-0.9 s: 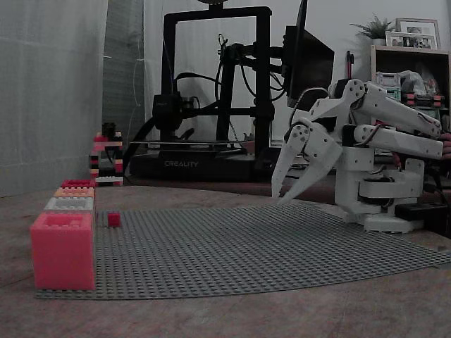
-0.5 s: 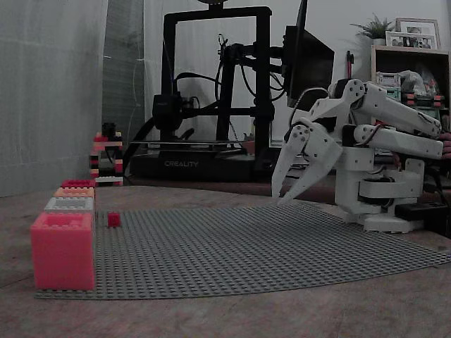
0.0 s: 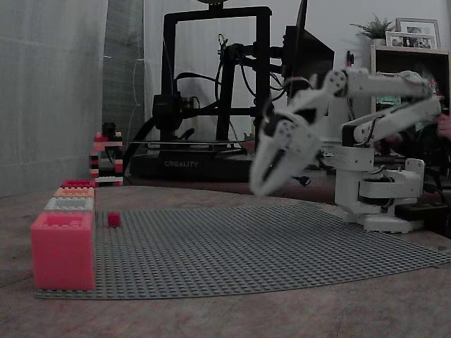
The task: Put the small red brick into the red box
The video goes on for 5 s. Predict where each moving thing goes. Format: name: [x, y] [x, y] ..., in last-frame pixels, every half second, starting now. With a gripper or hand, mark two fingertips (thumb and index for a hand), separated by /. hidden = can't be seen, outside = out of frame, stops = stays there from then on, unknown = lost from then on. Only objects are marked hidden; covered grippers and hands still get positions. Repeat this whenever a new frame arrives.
small red brick: [114, 220] [114, 220] [114, 220] [114, 220] [114, 220] [114, 220] [114, 220] [117, 208] [123, 189] [111, 171] [94, 159]
human hand: [439, 122]/[438, 117] [421, 105]/[419, 102] [415, 105]/[415, 101] [409, 104]/[411, 100] [405, 104]/[409, 99] [403, 104]/[408, 99] [401, 105]/[406, 100] [405, 105]/[408, 101] [412, 104]/[412, 101] [407, 105]/[408, 101] [399, 106]/[402, 101]
gripper: [255, 195]/[255, 195] [162, 176]/[162, 176] [140, 196]/[139, 196] [136, 206]/[133, 207] [134, 221]/[132, 223] [123, 222]/[120, 223] [114, 219]/[110, 220] [113, 221]/[112, 222] [123, 192]/[121, 191] [115, 169]/[112, 166] [94, 162]/[91, 159]

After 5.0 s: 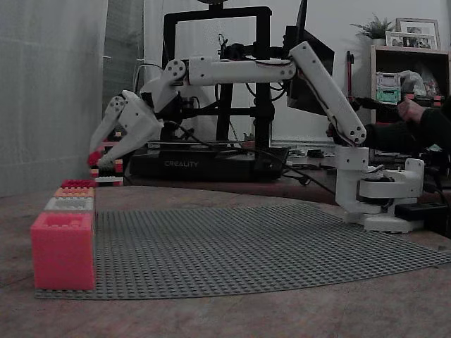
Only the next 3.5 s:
small red brick: [94, 159] [85, 170] hidden hidden hidden hidden hidden hidden
human hand: [399, 106]/[402, 101] [394, 110]/[399, 105] [399, 112]/[403, 106] [419, 124]/[421, 119] [439, 136]/[438, 132] [446, 145]/[444, 141] [446, 149]/[445, 145] outside
gripper: [94, 162]/[91, 159] [84, 178]/[81, 175] [83, 177]/[79, 172] [139, 120]/[139, 120] [254, 196]/[254, 196] [273, 202]/[273, 202] [279, 204]/[279, 204] [279, 204]/[279, 204]

